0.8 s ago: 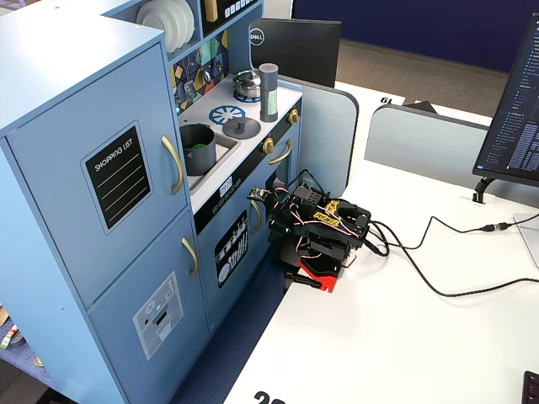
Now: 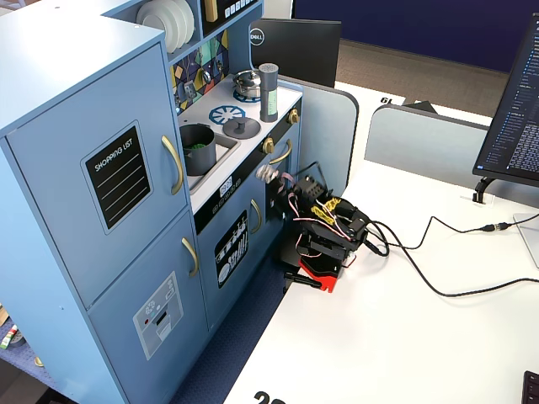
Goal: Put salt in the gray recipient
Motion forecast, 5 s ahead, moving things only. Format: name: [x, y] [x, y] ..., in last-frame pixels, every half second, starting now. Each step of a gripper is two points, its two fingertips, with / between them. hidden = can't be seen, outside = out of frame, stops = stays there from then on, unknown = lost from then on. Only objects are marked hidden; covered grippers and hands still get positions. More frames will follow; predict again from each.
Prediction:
gray salt shaker: [269, 93] [269, 93] [269, 93] [269, 93] [267, 90] [255, 79] [222, 93] [205, 101] [194, 105] [186, 111] [187, 114]
black robot gripper: [268, 219]/[272, 221] [262, 179]/[274, 178] [257, 139]/[275, 135] [251, 98]/[277, 93] [253, 90]/[274, 88] [241, 72]/[259, 79] [211, 80]/[222, 97] [195, 84]/[204, 105] [182, 84]/[192, 109] [174, 90]/[181, 117] [175, 97]/[181, 121]

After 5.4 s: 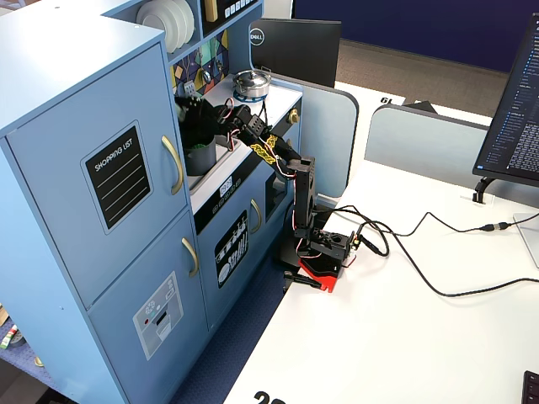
gray salt shaker: [187, 114] [221, 78] [242, 76] [261, 83] [268, 87] [267, 90] stops
black robot gripper: [175, 98]/[182, 122] [209, 67]/[226, 80] [230, 69]/[250, 76] [249, 80]/[269, 81] [255, 85]/[275, 83] [254, 87]/[275, 86] [252, 90]/[276, 89] [255, 118]/[278, 120] [263, 162]/[279, 171] [262, 221]/[271, 227] [268, 239]/[272, 241]

